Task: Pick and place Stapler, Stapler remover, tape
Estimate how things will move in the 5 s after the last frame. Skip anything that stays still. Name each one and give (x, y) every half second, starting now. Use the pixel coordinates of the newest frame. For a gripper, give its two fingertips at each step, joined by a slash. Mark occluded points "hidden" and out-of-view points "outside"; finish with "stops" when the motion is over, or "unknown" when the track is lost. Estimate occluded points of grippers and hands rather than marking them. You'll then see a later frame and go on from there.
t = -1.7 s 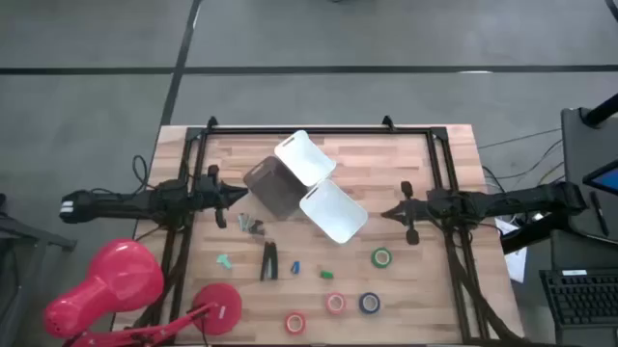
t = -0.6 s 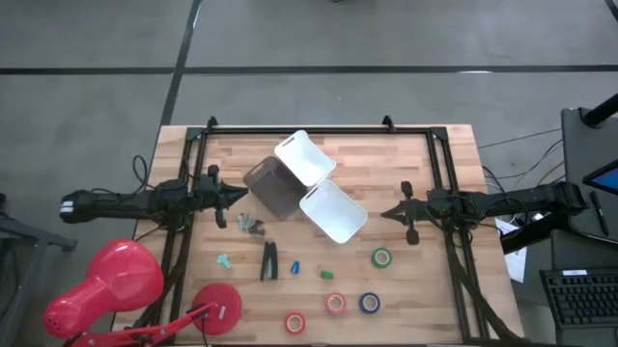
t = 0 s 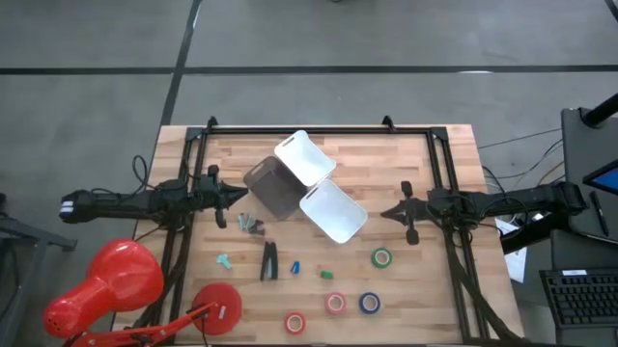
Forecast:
green tape roll: (381, 257) (381, 257) (381, 257) (381, 257) (381, 257) (381, 257) (381, 257) (382, 257) (380, 259) (367, 249) (341, 222)
robot's right gripper: (380, 216)/(380, 216) (379, 217)/(379, 217) (392, 241)/(392, 241) (393, 256)/(393, 256) (387, 245)/(388, 237) (386, 246)/(388, 236) (378, 252)/(380, 242) (381, 253)/(382, 244) (382, 251)/(383, 249) (368, 254)/(368, 251) (341, 212)/(341, 210)

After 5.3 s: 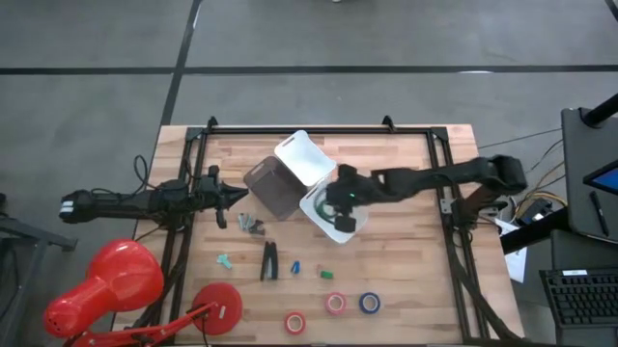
robot's right gripper: (327, 203)/(328, 200) (326, 199)/(326, 197) (327, 197)/(327, 195) (327, 200)/(328, 196) (326, 203)/(328, 195) (331, 206)/(333, 196) (354, 255)/(352, 245) (363, 286)/(361, 278) (368, 299)/(366, 289) (368, 301)/(366, 291) (368, 293)/(368, 290)

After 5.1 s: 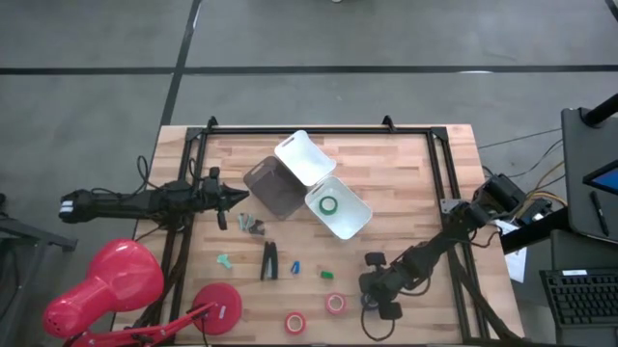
blue tape roll: (371, 301) (353, 267) (339, 209) (347, 208) (347, 212) stops
robot's right gripper: (367, 292)/(366, 289) (351, 262)/(350, 260) (339, 201)/(339, 198) (346, 203)/(346, 200) (347, 210)/(347, 208) (347, 211)/(347, 204) (338, 212)/(338, 202) (334, 262)/(331, 251) (334, 281)/(331, 270) (331, 297)/(328, 286) (333, 302)/(330, 292)

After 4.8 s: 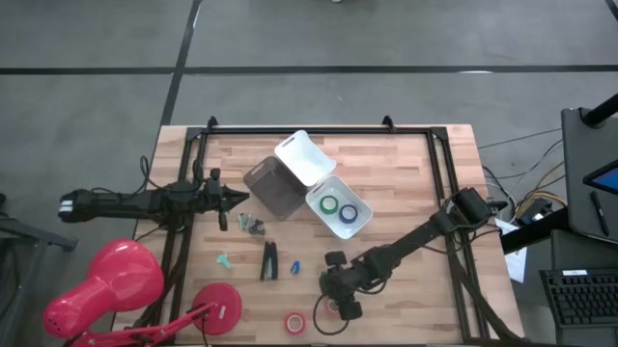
pink tape roll: (335, 303) (335, 303) (335, 303) (336, 302) (338, 293) (340, 250) (343, 206) (351, 204) (351, 209) stops
robot's right gripper: (331, 299)/(328, 288) (333, 301)/(330, 292) (334, 300)/(332, 292) (334, 298)/(333, 294) (333, 293)/(332, 290) (334, 246)/(333, 243) (345, 200)/(345, 197) (351, 196)/(351, 194) (350, 204)/(350, 201) stops

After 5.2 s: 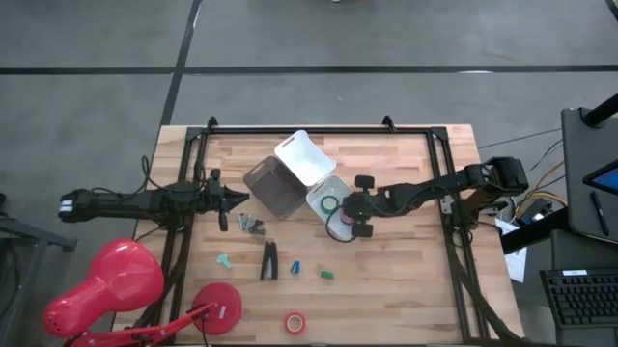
robot's right gripper: (349, 208)/(349, 203) (343, 205)/(344, 196) (323, 249)/(321, 237) (338, 252)/(338, 251) (370, 233)/(370, 233) (387, 218)/(387, 218) (392, 214)/(392, 214) stops

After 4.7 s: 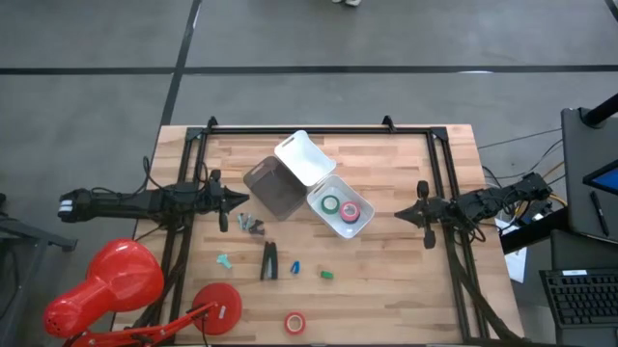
red tape roll: (295, 323) (295, 323) (295, 323) (295, 323) (295, 323) (295, 323) (295, 323) (294, 322) (298, 315) (318, 280) (330, 223)
robot's left gripper: (248, 197)/(248, 198) (250, 187)/(250, 188) (255, 189)/(255, 189) (273, 228)/(273, 229) (296, 268)/(298, 278) (293, 300)/(295, 313) (292, 306)/(294, 318) (294, 308)/(296, 320) (296, 310)/(297, 313) (319, 272)/(320, 275) (330, 203)/(332, 206)

